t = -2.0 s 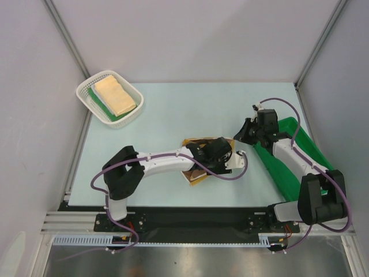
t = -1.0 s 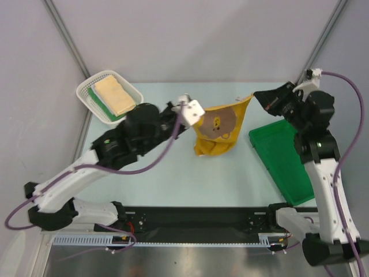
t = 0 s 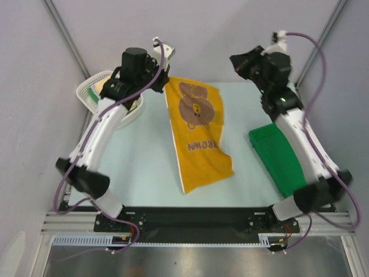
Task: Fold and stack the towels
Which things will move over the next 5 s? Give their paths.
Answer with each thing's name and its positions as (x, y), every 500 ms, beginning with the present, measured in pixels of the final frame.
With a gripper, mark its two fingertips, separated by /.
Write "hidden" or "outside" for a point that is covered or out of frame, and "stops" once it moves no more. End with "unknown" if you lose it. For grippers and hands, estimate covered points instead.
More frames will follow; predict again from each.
yellow and brown bear towel: (198, 134) (188, 139) (183, 141) (185, 149) (186, 165) (185, 167) (186, 169) (187, 172) stops
robot's left gripper: (168, 79)/(168, 79) (171, 91)/(171, 91) (172, 112)/(172, 112) (170, 122)/(170, 122) (154, 145)/(154, 145) (152, 156)/(152, 156) (158, 152)/(158, 152) (157, 153)/(157, 153) (156, 157)/(156, 157) (158, 153)/(158, 153) (158, 153)/(158, 153)
robot's right gripper: (233, 57)/(233, 57) (206, 91)/(208, 92) (202, 137)/(208, 137) (210, 162)/(210, 162) (206, 148)/(215, 148) (175, 122)/(184, 119) (178, 130)/(178, 130) (189, 162)/(191, 160) (186, 158)/(192, 152) (182, 183)/(187, 170) (180, 189)/(183, 175)

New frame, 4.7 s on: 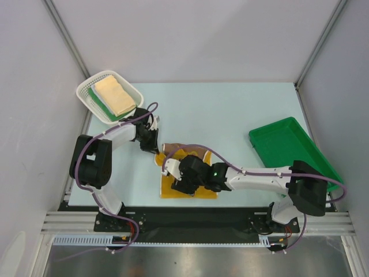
yellow and brown bear towel: (187, 172) (187, 172) (189, 166) (199, 161) (203, 150) (199, 135) (199, 145) (198, 154) (198, 159) stops
robot's left gripper: (158, 153)/(158, 153) (158, 153)/(158, 153) (160, 138)/(160, 138) (178, 133)/(178, 133) (178, 103)/(178, 103) (178, 84)/(178, 84) (176, 107)/(176, 107) (177, 129)/(177, 129) (174, 150)/(174, 150) (174, 166)/(174, 166) (172, 164)/(177, 167)
robot's right gripper: (183, 188)/(187, 173) (180, 183)/(180, 180) (195, 157)/(195, 157) (238, 141)/(238, 141) (230, 104)/(230, 104) (223, 91)/(223, 91) (221, 110)/(221, 110) (224, 131)/(224, 131) (223, 151)/(223, 151) (224, 163)/(224, 163) (224, 167)/(230, 168)

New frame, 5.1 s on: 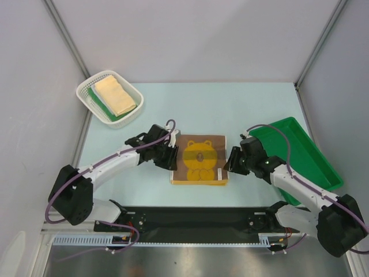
robot's left gripper: (171, 167)/(176, 169) (171, 175)/(175, 176) (172, 176)/(175, 176) (172, 174)/(172, 174) (170, 175)/(170, 175) (166, 173)/(166, 173) (164, 174)/(166, 174) (161, 175)/(170, 176) (165, 178)/(165, 178) (164, 178)/(166, 179) (162, 175)/(169, 176)
robot's right gripper: (224, 168)/(230, 169) (226, 176)/(231, 177) (225, 178)/(229, 179) (226, 178)/(226, 178) (221, 181)/(222, 182) (222, 181)/(222, 181) (219, 183)/(223, 185) (218, 185)/(222, 186) (216, 186)/(221, 188) (216, 186)/(218, 186) (218, 187)/(223, 188)

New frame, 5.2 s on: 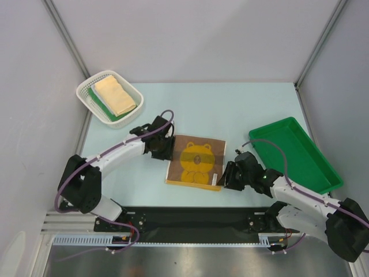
yellow and brown bear towel: (196, 162) (195, 163) (196, 162) (196, 162) (196, 162) (196, 161) (197, 155) (197, 145) (197, 147) (197, 151) (196, 154)
robot's left gripper: (164, 159)/(172, 160) (177, 142)/(183, 143) (178, 134)/(184, 135) (174, 127)/(181, 131) (173, 132)/(179, 136) (175, 132)/(178, 134) (178, 130)/(178, 130) (177, 117)/(177, 117) (174, 117)/(174, 117) (171, 129)/(171, 129) (169, 144)/(169, 144)
robot's right gripper: (218, 183)/(224, 185) (217, 148)/(220, 148) (218, 142)/(222, 141) (220, 137)/(225, 135) (221, 142)/(226, 140) (225, 141)/(226, 141) (226, 136)/(226, 136) (227, 127)/(227, 127) (227, 125)/(227, 125) (226, 137)/(226, 137) (224, 154)/(224, 154)

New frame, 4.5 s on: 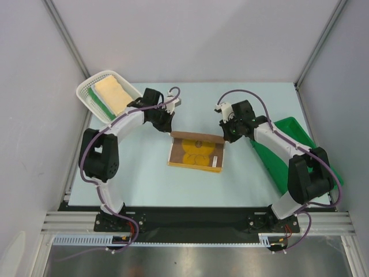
robot's left gripper: (171, 131)/(171, 131) (169, 145)/(169, 145) (169, 154)/(169, 154) (162, 151)/(167, 154) (167, 161)/(171, 161) (164, 151)/(170, 151) (168, 162)/(174, 161) (167, 152)/(174, 151) (161, 151)/(169, 149) (164, 154)/(173, 153) (167, 154)/(175, 153)
robot's right gripper: (226, 138)/(226, 138) (225, 154)/(225, 154) (223, 163)/(223, 163) (221, 166)/(225, 164) (215, 161)/(217, 161) (213, 160)/(216, 160) (211, 171)/(213, 171) (217, 151)/(219, 151) (222, 150)/(225, 150) (216, 173)/(217, 173) (216, 166)/(218, 165)

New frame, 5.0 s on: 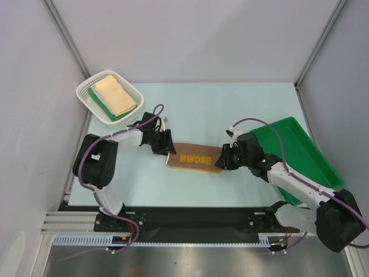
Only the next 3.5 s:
yellow and brown bear towel: (195, 158) (183, 153) (171, 148) (145, 126) (126, 109) (116, 100) stops
robot's left gripper: (168, 155)/(175, 153) (174, 158)/(174, 158) (151, 141)/(151, 141) (125, 111)/(125, 111) (101, 92)/(101, 92) (98, 80)/(99, 80) (93, 77)/(109, 80) (144, 83)/(164, 87)
robot's right gripper: (215, 164)/(218, 164) (218, 164)/(220, 164) (211, 160)/(227, 157) (208, 155)/(223, 152) (205, 152)/(220, 150) (205, 149)/(219, 146) (205, 150)/(219, 148) (210, 139)/(227, 137)

